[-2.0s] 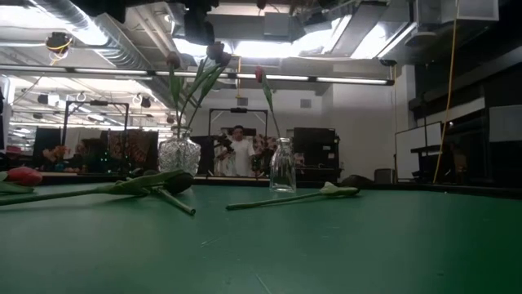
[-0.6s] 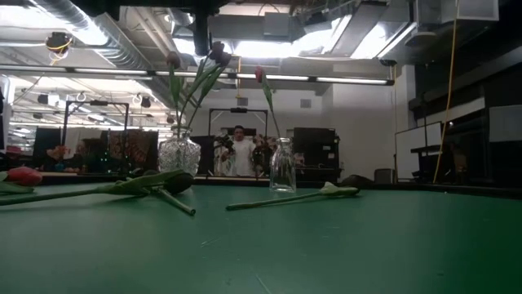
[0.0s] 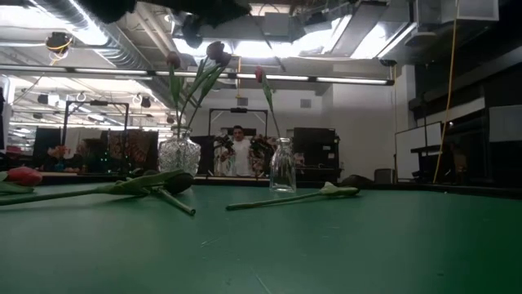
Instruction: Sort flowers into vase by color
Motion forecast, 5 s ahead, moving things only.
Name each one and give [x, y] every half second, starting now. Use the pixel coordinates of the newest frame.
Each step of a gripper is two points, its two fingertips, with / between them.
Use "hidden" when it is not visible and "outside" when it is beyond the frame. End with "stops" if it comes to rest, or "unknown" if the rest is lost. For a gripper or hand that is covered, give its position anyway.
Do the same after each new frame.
red tulip: [259, 29] [265, 46] [271, 52] [271, 60] [272, 70] [273, 85] [269, 98] stops
robot's left gripper: [250, 10]/[250, 9] [265, 63]/[265, 63] [276, 66]/[276, 66] [275, 78]/[276, 78] [275, 82]/[275, 82] [281, 102]/[282, 102] [283, 108]/[287, 106] [276, 115]/[283, 113] [253, 114]/[260, 112] [159, 94]/[168, 87] [6, 103]/[27, 101]
robot's right gripper: outside [357, 7]/[361, 5] [358, 8]/[362, 6] [358, 8]/[362, 7] stops

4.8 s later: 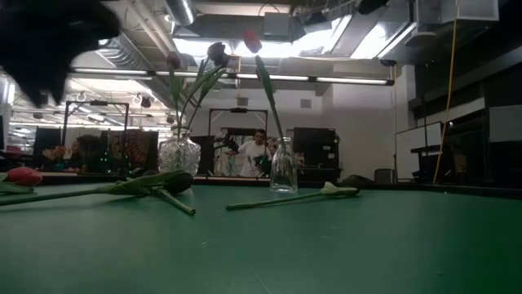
red tulip: [13, 180] [13, 180] [13, 180] [10, 181] [17, 182] [56, 162] [138, 72] hidden [272, 15] [289, 32] [290, 42]
robot's left gripper: [39, 107]/[56, 104] outside outside outside outside outside [152, 84]/[152, 84] [213, 17]/[213, 17] outside [291, 4]/[291, 4] [294, 45]/[294, 45]
robot's right gripper: [359, 9]/[363, 10] [359, 9]/[364, 11] [360, 9]/[364, 12] [360, 9]/[364, 12] [360, 9]/[364, 12] [360, 9]/[364, 12] [360, 9]/[364, 12] [359, 9]/[364, 11] [358, 1]/[363, 3] outside outside

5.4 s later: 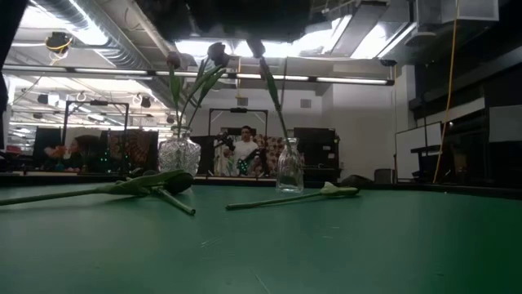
red tulip: [285, 47] [283, 28] [285, 47] [282, 52] [282, 47] [290, 40] [300, 33] [309, 27] [315, 23] [321, 21] [324, 19]
robot's left gripper: [289, 25]/[289, 25] outside [292, 30]/[292, 30] [280, 52]/[280, 52] [280, 49]/[280, 49] [283, 34]/[283, 34] [289, 7]/[289, 7] outside outside outside outside
robot's right gripper: outside outside outside outside outside outside outside outside outside/[314, 1] outside/[313, 3] [310, 6]/[307, 13]

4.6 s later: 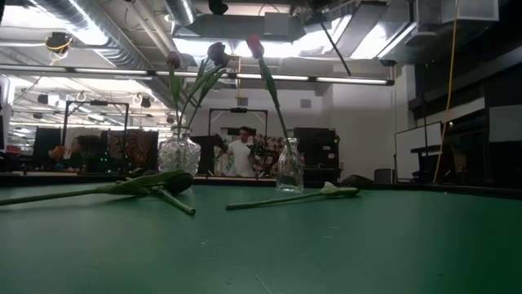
robot's right gripper: outside/[312, 5] [310, 7]/[308, 13] [309, 10]/[309, 10] [308, 9]/[308, 10] [308, 9]/[308, 10] [304, 5]/[303, 6] [303, 4]/[303, 5] [303, 4]/[303, 5] [300, 1]/[300, 2] outside outside

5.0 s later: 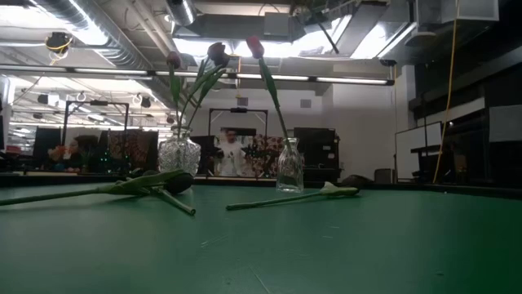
red tulip: [314, 14] [312, 13] [312, 13] [309, 12] [308, 11] [308, 11] [306, 10] [303, 9] [301, 8] [300, 11] [301, 13]

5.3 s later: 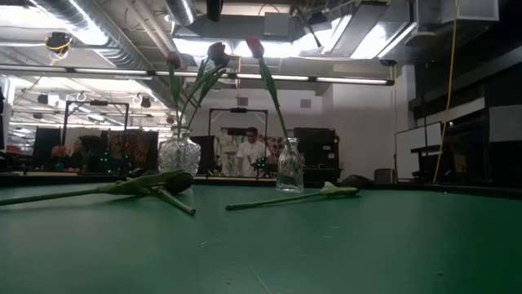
red tulip: [302, 14] [298, 14] [295, 13] [295, 16] [285, 30] [277, 47] [277, 54] [276, 61] [274, 70] [278, 78] [283, 85]
robot's left gripper: outside outside outside outside outside [277, 40]/[278, 40] [276, 59]/[277, 59] [278, 70]/[279, 70] [275, 85]/[276, 84] [285, 88]/[285, 88] [285, 91]/[293, 85]
robot's right gripper: outside outside outside outside/[309, 1] outside outside stops

